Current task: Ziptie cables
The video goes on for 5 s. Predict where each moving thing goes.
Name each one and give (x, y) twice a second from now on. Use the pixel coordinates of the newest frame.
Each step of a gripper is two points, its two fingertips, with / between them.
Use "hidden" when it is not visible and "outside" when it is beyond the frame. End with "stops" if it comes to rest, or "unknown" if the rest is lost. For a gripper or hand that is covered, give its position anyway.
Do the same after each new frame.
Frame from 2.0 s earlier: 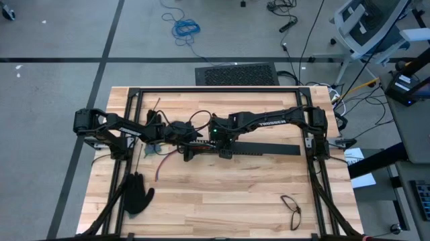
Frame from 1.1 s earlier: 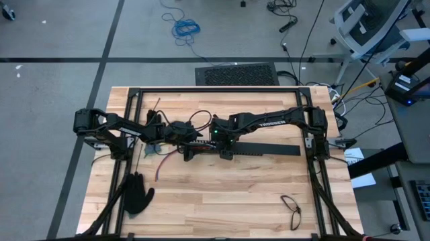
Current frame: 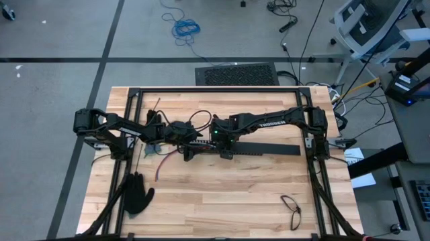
robot's left gripper: (203, 137)/(204, 152) (203, 136)/(204, 151) (206, 133)/(207, 149) (212, 138)/(210, 153) (213, 138)/(212, 152) (211, 138)/(210, 150) (211, 138)/(211, 149) stops

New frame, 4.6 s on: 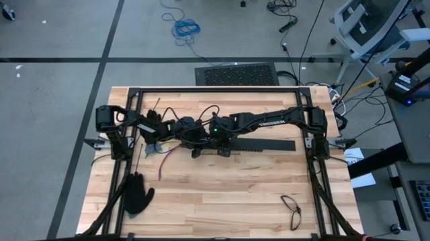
robot's left gripper: (212, 138)/(212, 147) (212, 137)/(212, 147) (213, 134)/(212, 148) (208, 136)/(206, 151) (207, 136)/(207, 150) (205, 138)/(205, 152) (208, 136)/(207, 150) stops

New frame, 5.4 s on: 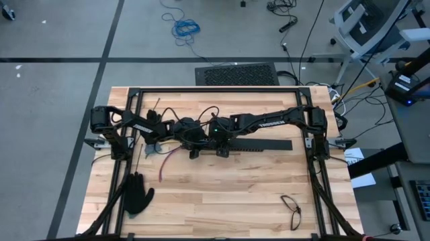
robot's left gripper: (210, 139)/(210, 148) (212, 136)/(212, 149) (209, 137)/(207, 151) (200, 137)/(198, 152) (197, 138)/(196, 152) (197, 137)/(196, 152) (196, 145)/(192, 159) (201, 131)/(200, 147) (206, 133)/(206, 147) (208, 135)/(207, 150) (209, 138)/(208, 150)

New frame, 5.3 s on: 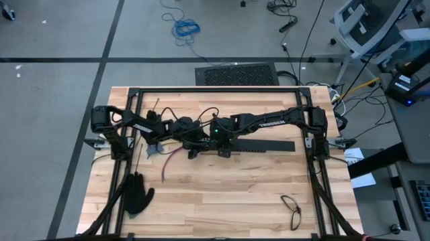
robot's left gripper: (210, 139)/(209, 151) (210, 139)/(209, 149) (210, 139)/(209, 148) (210, 139)/(209, 148) (209, 138)/(209, 150) (210, 128)/(209, 144) (201, 138)/(196, 154) (205, 137)/(201, 152) (208, 137)/(204, 153) (209, 135)/(207, 150) (209, 139)/(208, 151)

